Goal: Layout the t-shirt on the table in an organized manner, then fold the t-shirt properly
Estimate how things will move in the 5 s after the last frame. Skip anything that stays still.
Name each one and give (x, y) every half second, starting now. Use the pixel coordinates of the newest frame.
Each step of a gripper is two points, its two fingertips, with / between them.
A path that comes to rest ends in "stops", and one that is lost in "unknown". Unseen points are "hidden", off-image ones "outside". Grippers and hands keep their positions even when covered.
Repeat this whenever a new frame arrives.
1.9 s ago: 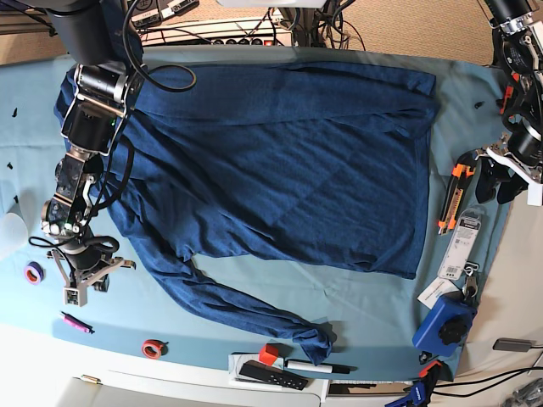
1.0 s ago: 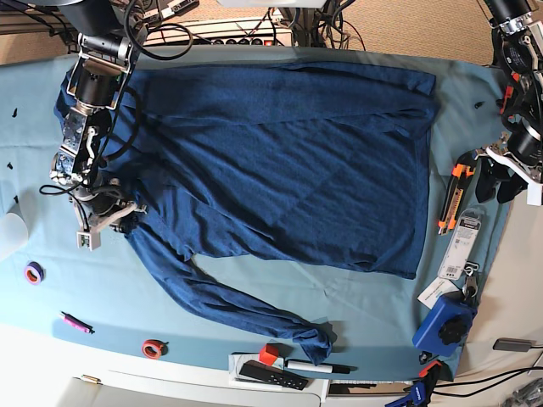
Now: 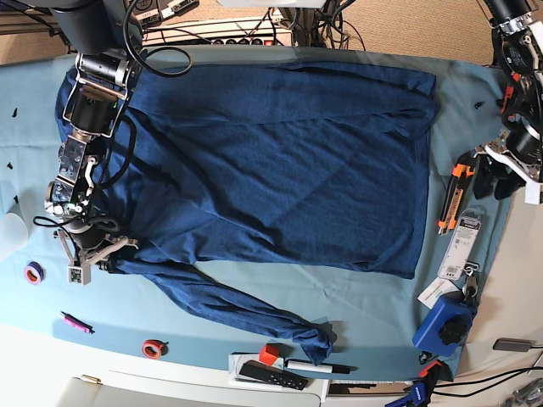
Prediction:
blue long-sleeve t-shirt: (255, 176) (253, 176) (253, 176) (253, 176) (253, 176) (253, 175) (249, 161) (246, 147) (244, 142) stops
robot's left gripper: (502, 202)/(483, 201) (440, 229)/(424, 229) (430, 273)/(414, 280) (408, 272)/(392, 278) (397, 282)/(396, 282) (407, 278)/(406, 278) (421, 236)/(420, 236) (431, 191)/(431, 191) (429, 180)/(429, 180) (431, 182)/(423, 183) (433, 194)/(424, 192)
robot's right gripper: (115, 263)/(114, 263) (105, 259)/(104, 258) (106, 256)/(105, 256) (106, 256)/(105, 256) (106, 256)/(105, 256) (119, 261)/(118, 260) (112, 234)/(111, 235) (85, 189)/(84, 189) (86, 156)/(85, 156) (97, 155)/(80, 153) (85, 198)/(68, 194)

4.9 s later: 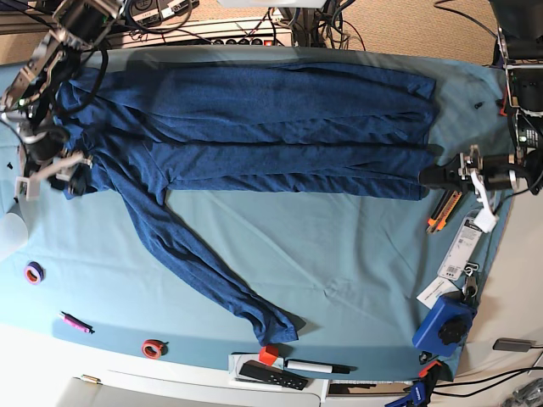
blue long-sleeve t-shirt: (244, 142) (244, 142) (244, 142) (244, 142) (245, 139) (246, 134) stops
robot's left gripper: (433, 188)/(424, 187) (477, 243)/(469, 243) (495, 252)/(488, 253) (495, 252)/(488, 253) (496, 252)/(488, 253) (495, 252)/(487, 253) (495, 252)/(488, 253) (495, 252)/(488, 253) (453, 247)/(447, 248) (420, 237)/(413, 237) (421, 237)/(413, 237)
robot's right gripper: (88, 186)/(70, 183) (84, 246)/(65, 243) (153, 271)/(134, 268) (200, 267)/(181, 264) (180, 256)/(179, 257) (200, 186)/(198, 187) (238, 159)/(236, 160) (301, 129)/(282, 151) (198, 211)/(175, 211) (234, 225)/(219, 221) (262, 220)/(261, 220)

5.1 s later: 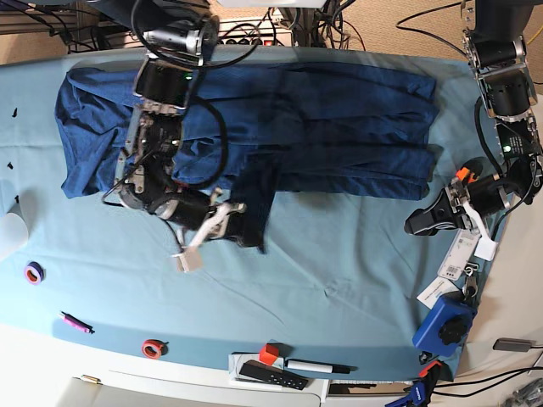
robot's left gripper: (421, 237)/(413, 237) (424, 238)/(417, 237) (424, 237)/(417, 237) (428, 238)/(421, 237) (473, 225)/(465, 226) (466, 146)/(456, 146) (447, 155)/(435, 154) (443, 149)/(428, 149) (409, 149)/(394, 147) (399, 150)/(385, 148) (380, 158)/(378, 158)
robot's right gripper: (267, 231)/(267, 232) (359, 194)/(358, 195) (417, 175)/(416, 176) (439, 124)/(433, 152) (315, 267)/(292, 283) (171, 240)/(149, 242) (102, 212)/(84, 208) (83, 208)/(65, 202) (83, 207)/(65, 202) (83, 207)/(65, 202) (71, 195)/(52, 186)

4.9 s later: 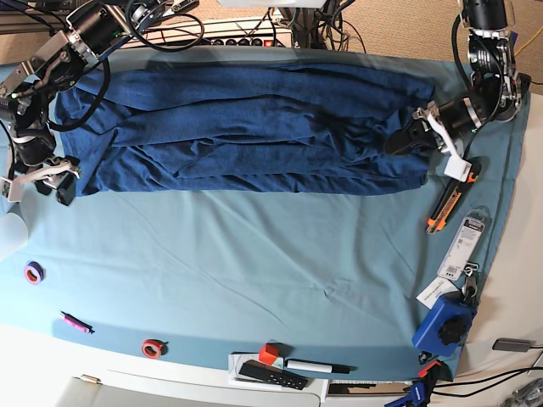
blue long-sleeve t-shirt: (245, 129) (214, 129) (204, 129) (193, 128) (183, 128) stops
robot's left gripper: (390, 154)/(389, 153) (335, 161)/(334, 160) (259, 161)/(257, 159) (233, 148)/(232, 146) (217, 155)/(214, 152) (200, 153)/(187, 136) (161, 152)/(151, 129) (248, 202)/(248, 201) (283, 171)/(282, 171) (249, 147)/(249, 147) (231, 128)/(231, 127)
robot's right gripper: (77, 198)/(59, 191) (63, 190)/(45, 180) (52, 180)/(34, 169) (49, 169)/(30, 159) stops

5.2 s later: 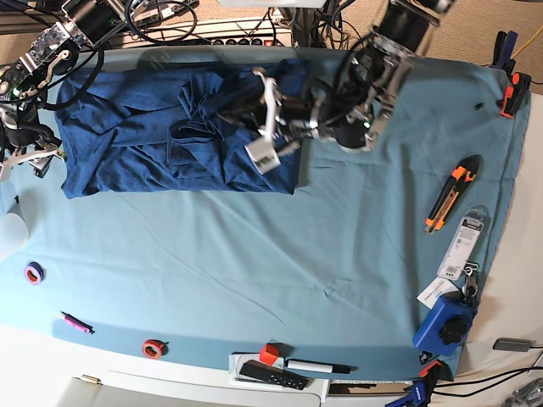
robot's left gripper: (221, 117)/(221, 117) (230, 154)/(230, 153) (239, 151)/(239, 150) (199, 97)/(199, 96) (227, 145)/(227, 145) (226, 146)/(226, 145) (200, 166)/(200, 165) (171, 214)/(170, 213) (239, 139)/(238, 139) (217, 105)/(217, 104) (188, 88)/(188, 87)

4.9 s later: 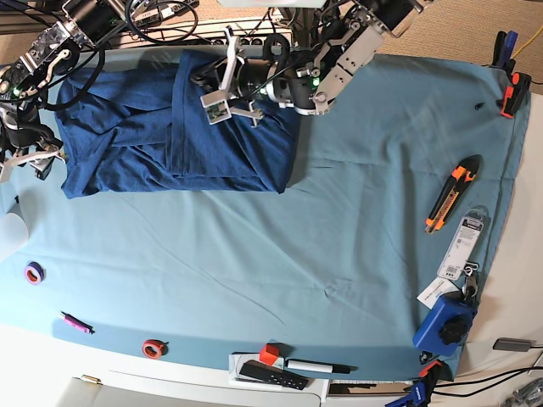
blue long-sleeve t-shirt: (182, 125) (182, 125) (182, 128) (182, 128) (182, 128) (182, 128) (182, 128) (182, 128) (184, 128) (186, 127) (202, 128)
robot's left gripper: (193, 82)/(193, 82) (195, 127)/(195, 126) (194, 151)/(193, 150) (191, 172)/(191, 171) (168, 183)/(159, 161) (176, 188)/(167, 165) (175, 188)/(166, 165) (175, 188)/(166, 165) (175, 188)/(166, 165) (217, 233)/(204, 212) (333, 219)/(316, 205)
robot's right gripper: (51, 171)/(32, 161) (39, 174)/(20, 164) (41, 173)/(22, 163) (41, 173)/(22, 163) (20, 172)/(1, 161) (47, 160)/(35, 149) (63, 146)/(54, 135) (96, 151)/(85, 145) (100, 145)/(89, 139) (102, 135)/(101, 135) (141, 167)/(141, 168)

